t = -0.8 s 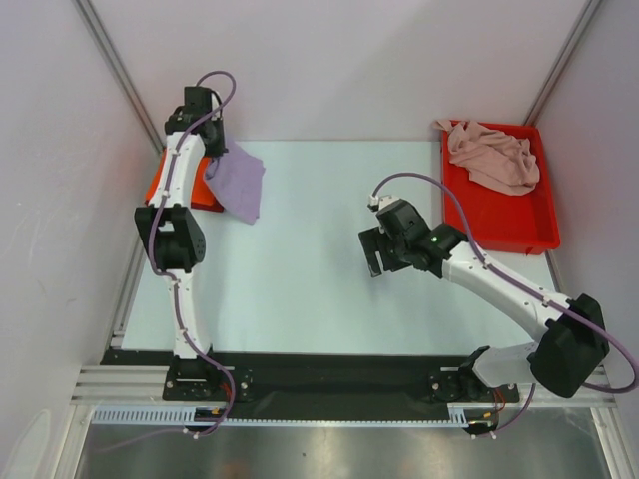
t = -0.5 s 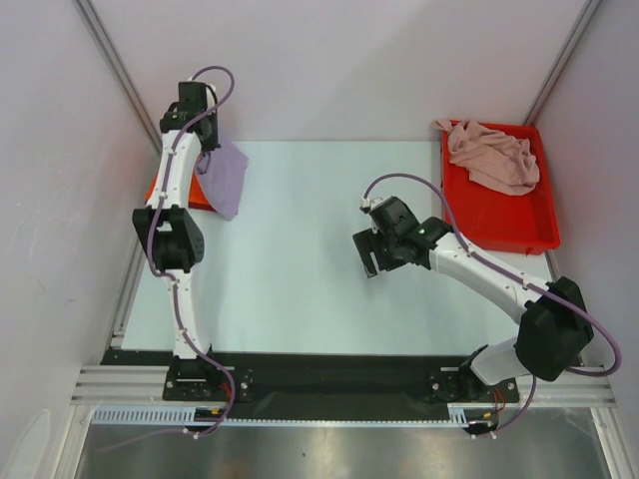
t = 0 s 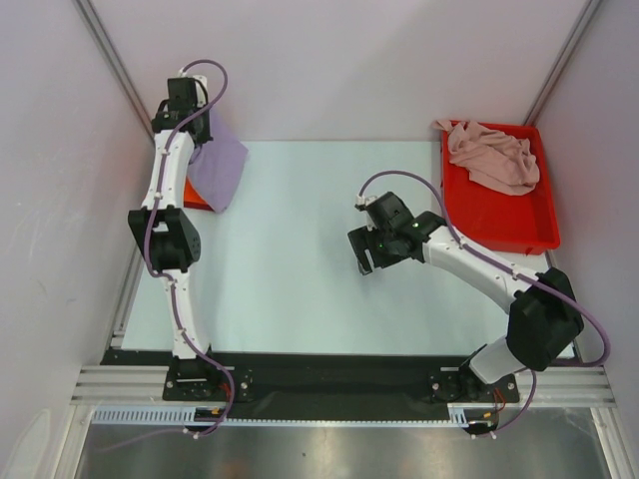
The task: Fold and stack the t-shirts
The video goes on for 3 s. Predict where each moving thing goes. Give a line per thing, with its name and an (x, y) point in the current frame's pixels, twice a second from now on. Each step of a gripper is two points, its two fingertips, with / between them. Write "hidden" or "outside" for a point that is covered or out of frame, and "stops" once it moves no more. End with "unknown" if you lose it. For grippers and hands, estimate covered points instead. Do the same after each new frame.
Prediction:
purple folded t-shirt: (214, 164) (209, 162) (198, 162) (193, 170) stops
robot's left gripper: (200, 137)/(200, 137) (195, 134)/(195, 134) (185, 139)/(185, 139) (180, 147)/(180, 147) (155, 145)/(167, 143) (224, 158)/(237, 155) (254, 242)/(279, 242)
robot's right gripper: (362, 269)/(387, 259) (361, 269)/(386, 260) (358, 268)/(383, 259) (346, 268)/(371, 259) (341, 265)/(366, 257) (346, 253)/(373, 250) (386, 278)/(410, 283)

